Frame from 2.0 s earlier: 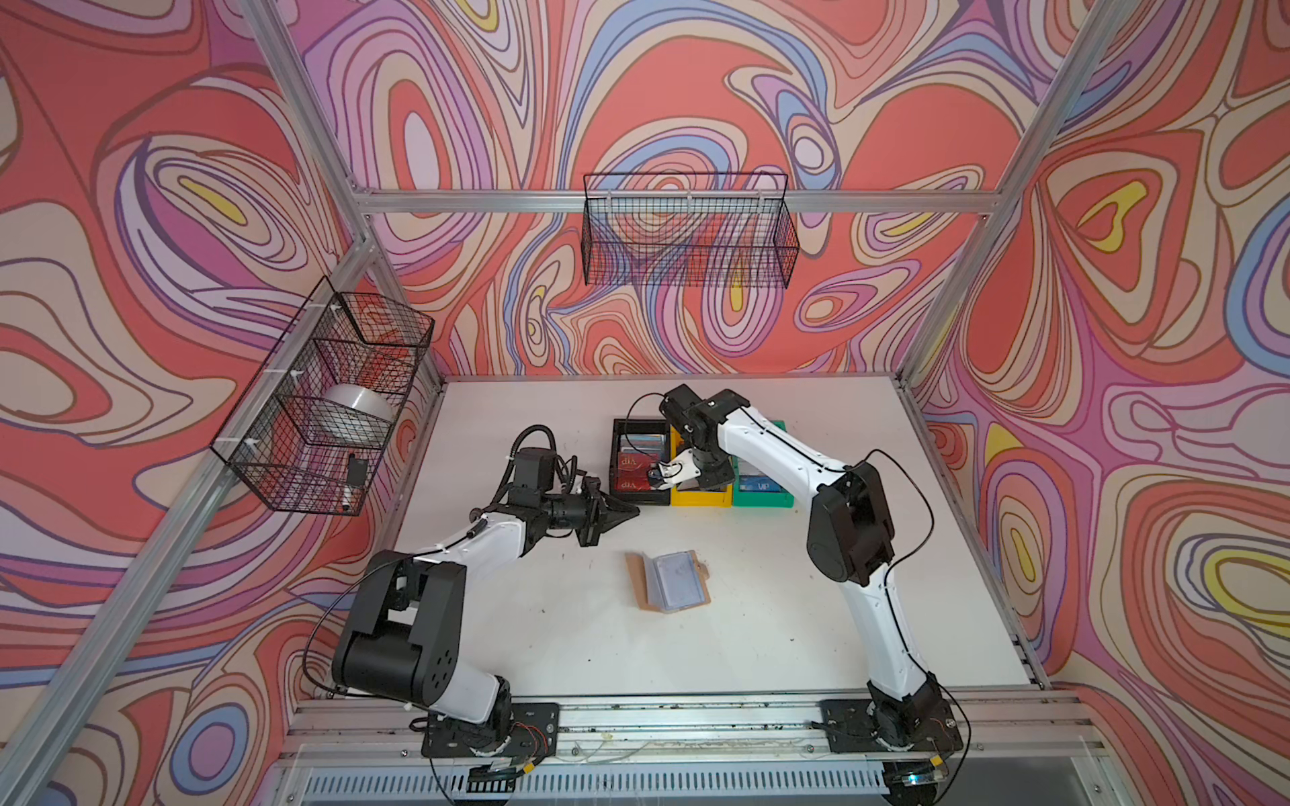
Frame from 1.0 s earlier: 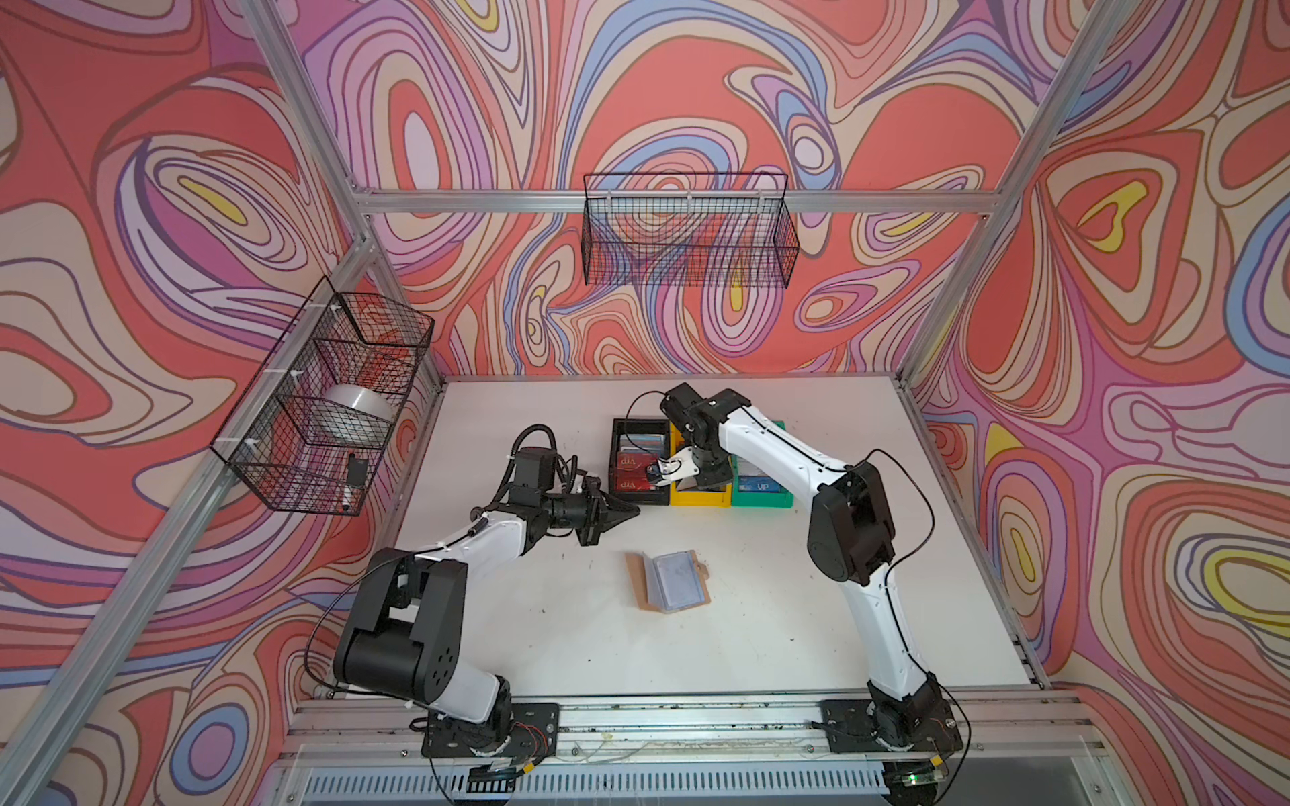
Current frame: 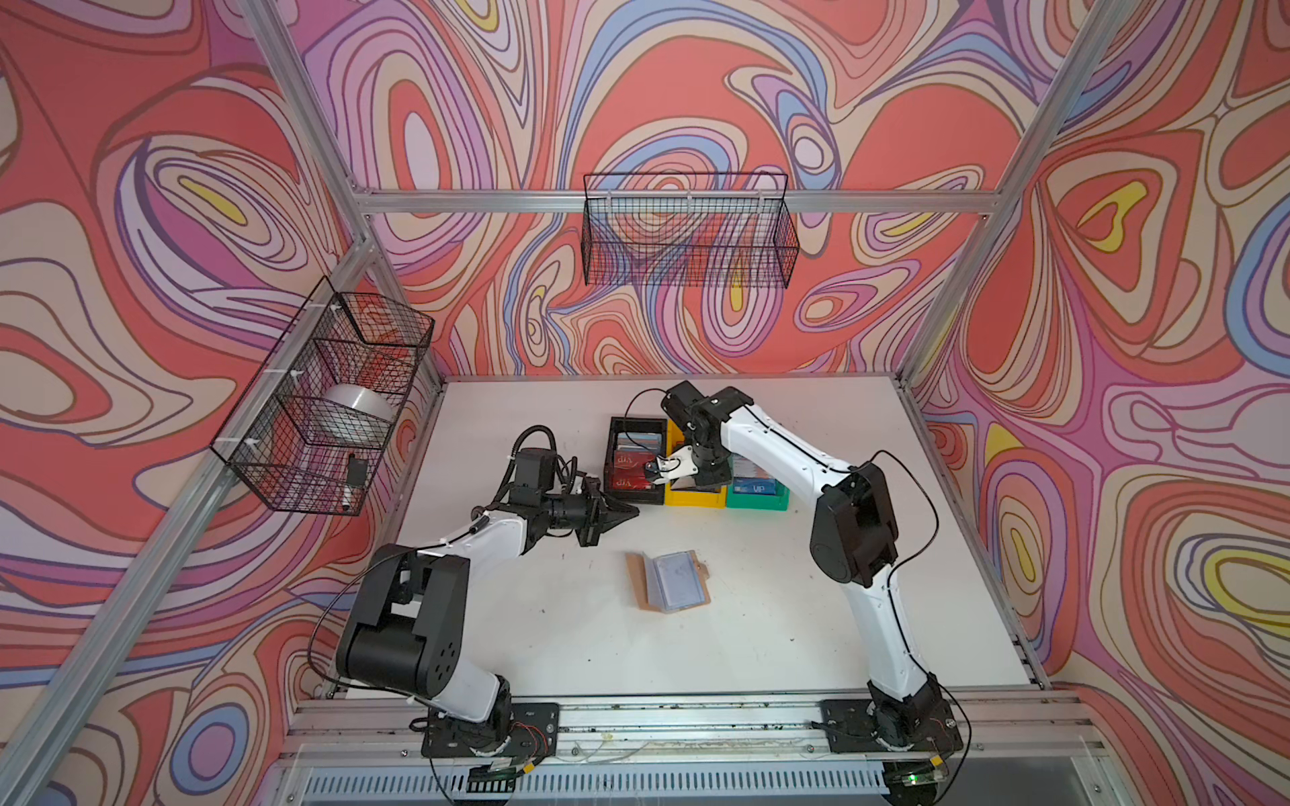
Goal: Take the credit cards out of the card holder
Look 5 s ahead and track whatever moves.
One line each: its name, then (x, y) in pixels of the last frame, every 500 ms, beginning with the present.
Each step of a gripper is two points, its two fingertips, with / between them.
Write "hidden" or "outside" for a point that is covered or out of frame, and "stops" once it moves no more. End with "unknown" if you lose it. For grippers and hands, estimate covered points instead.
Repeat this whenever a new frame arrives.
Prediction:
robot's left gripper: (638, 512)/(638, 512) (638, 512)/(638, 512) (638, 511)/(638, 511) (637, 510)/(637, 510) (636, 500)/(636, 500) (626, 471)/(626, 471) (647, 547)/(647, 547) (661, 534)/(661, 534) (660, 557)/(660, 557) (648, 578)/(648, 578) (647, 587)/(647, 587)
robot's right gripper: (706, 477)/(706, 476) (709, 479)/(709, 478) (710, 479)/(708, 471) (709, 469)/(707, 458) (695, 456)/(696, 441) (721, 453)/(737, 437) (684, 565)/(693, 560) (682, 587)/(691, 585) stops

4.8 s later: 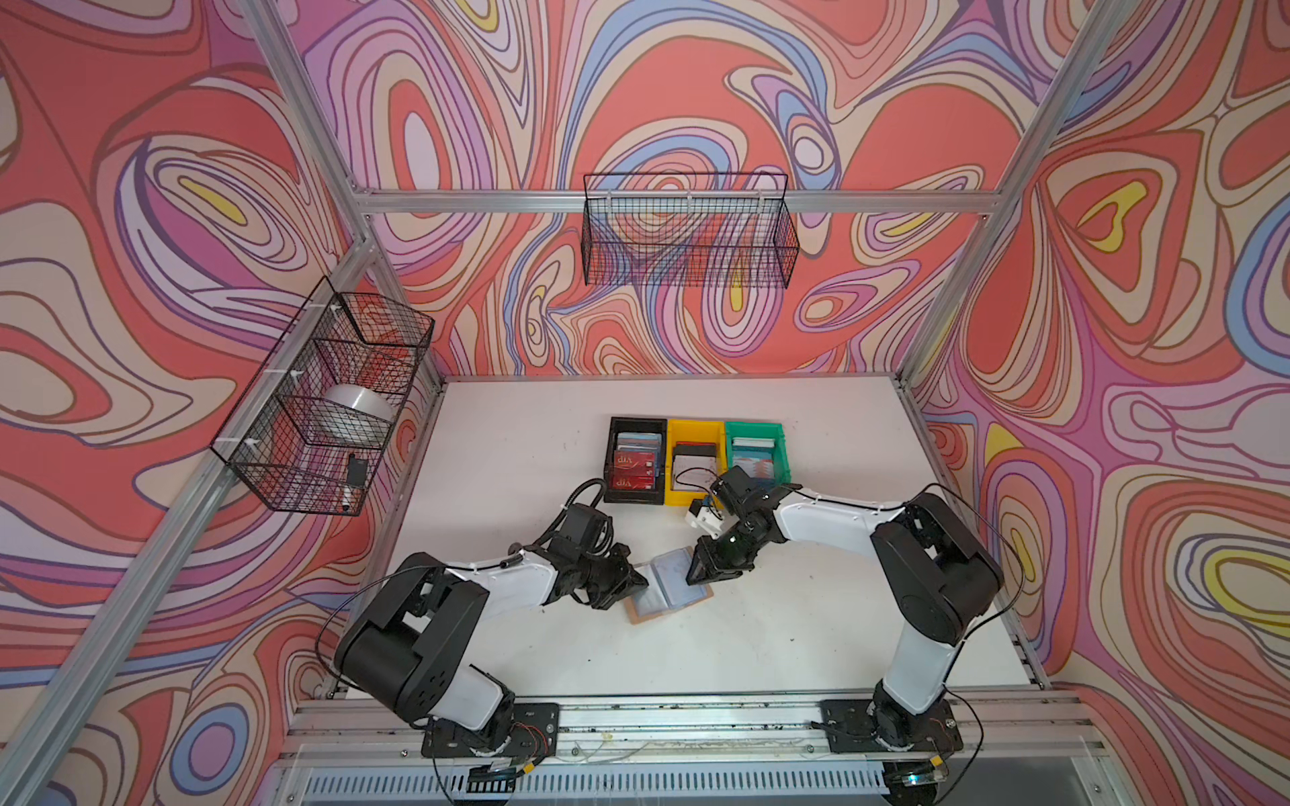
robot's left gripper: (646, 584)/(646, 584) (650, 586)/(650, 586) (650, 586)/(650, 586) (650, 586)/(650, 586) (650, 586)/(650, 586) (650, 586)/(650, 586) (639, 561)/(639, 561) (627, 563)/(627, 563) (636, 569)/(636, 569) (632, 592)/(632, 592) (633, 591)/(633, 591)
robot's right gripper: (688, 581)/(698, 581) (681, 580)/(690, 580) (687, 568)/(697, 567) (680, 566)/(690, 564) (673, 568)/(682, 568) (668, 575)/(676, 575) (658, 580)/(665, 581) (670, 569)/(679, 567) (676, 565)/(685, 563) (673, 571)/(682, 569) (657, 586)/(666, 585)

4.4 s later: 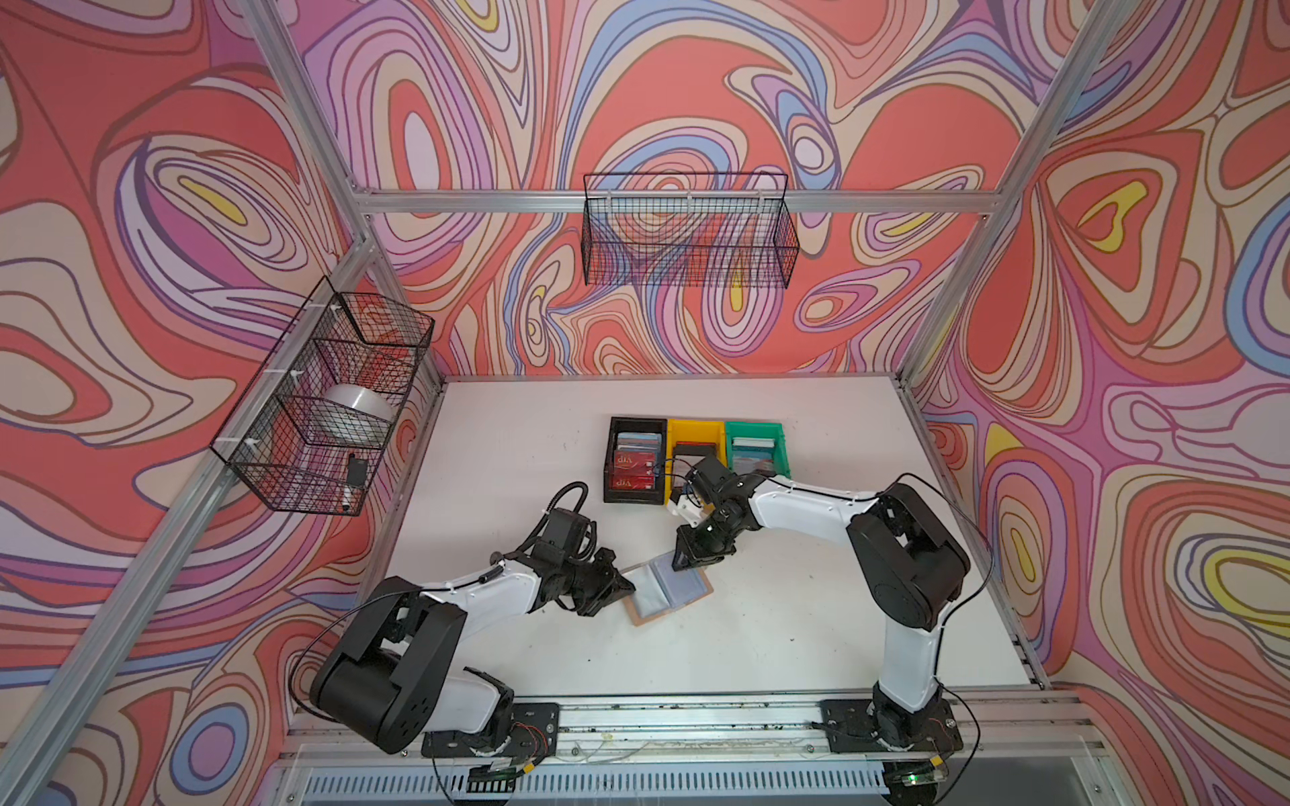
robot's left gripper: (633, 588)/(633, 588) (632, 592)/(632, 592) (652, 558)/(652, 558) (656, 563)/(656, 563) (655, 575)/(655, 575) (656, 575)/(656, 575) (656, 575)/(656, 575) (654, 575)/(654, 575) (643, 560)/(643, 560) (624, 565)/(624, 565) (640, 577)/(640, 577)
robot's right gripper: (674, 568)/(683, 567) (659, 584)/(667, 582) (655, 590)/(663, 589) (654, 590)/(662, 588) (656, 589)/(664, 588) (664, 573)/(673, 572) (677, 574)/(685, 574) (666, 576)/(674, 576) (653, 576)/(659, 577) (645, 596)/(652, 598) (646, 588)/(653, 589)

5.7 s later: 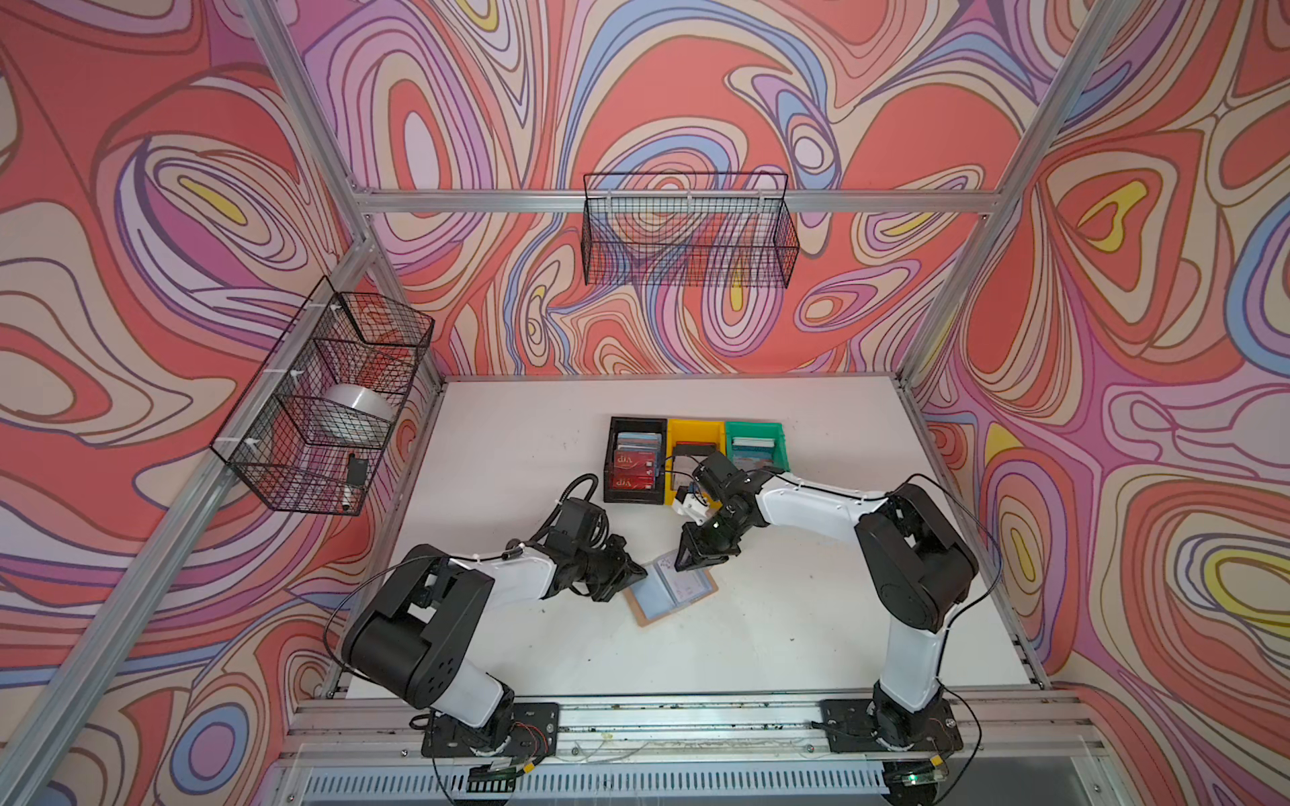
robot's left gripper: (646, 574)/(646, 574) (656, 576)/(660, 571) (663, 573)/(668, 567) (668, 571)/(673, 565) (671, 571)/(676, 566) (674, 572)/(679, 567) (671, 581)/(676, 575) stops
robot's right gripper: (676, 568)/(686, 568) (682, 572)/(692, 571) (682, 572)/(692, 571) (680, 574)/(689, 573) (679, 574)/(688, 573) (688, 572)/(697, 572) (686, 573)/(695, 573) (702, 570)/(712, 570) stops

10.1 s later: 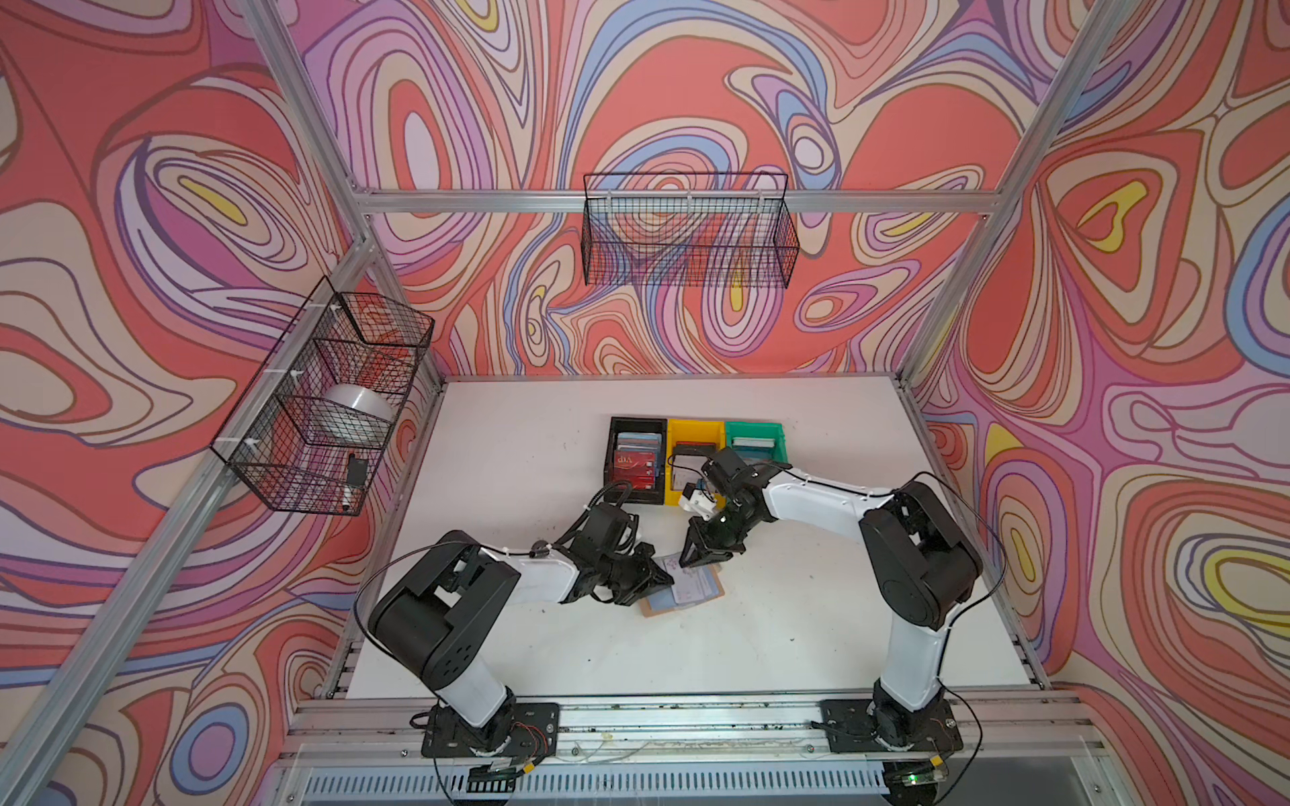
pale pink credit card: (671, 572) (666, 576) (662, 580) (660, 580) (659, 573) (662, 559) (667, 548) stops
robot's left gripper: (672, 583)/(672, 583) (668, 587)/(668, 587) (662, 589)/(662, 589) (649, 589)/(649, 589) (649, 574)/(649, 574) (650, 564)/(650, 564) (657, 550)/(657, 550) stops
robot's right gripper: (681, 564)/(689, 565) (674, 572)/(681, 573) (676, 572)/(683, 573) (676, 572)/(684, 573) (677, 567)/(684, 568) (678, 556)/(683, 559) (681, 542)/(685, 547) stops

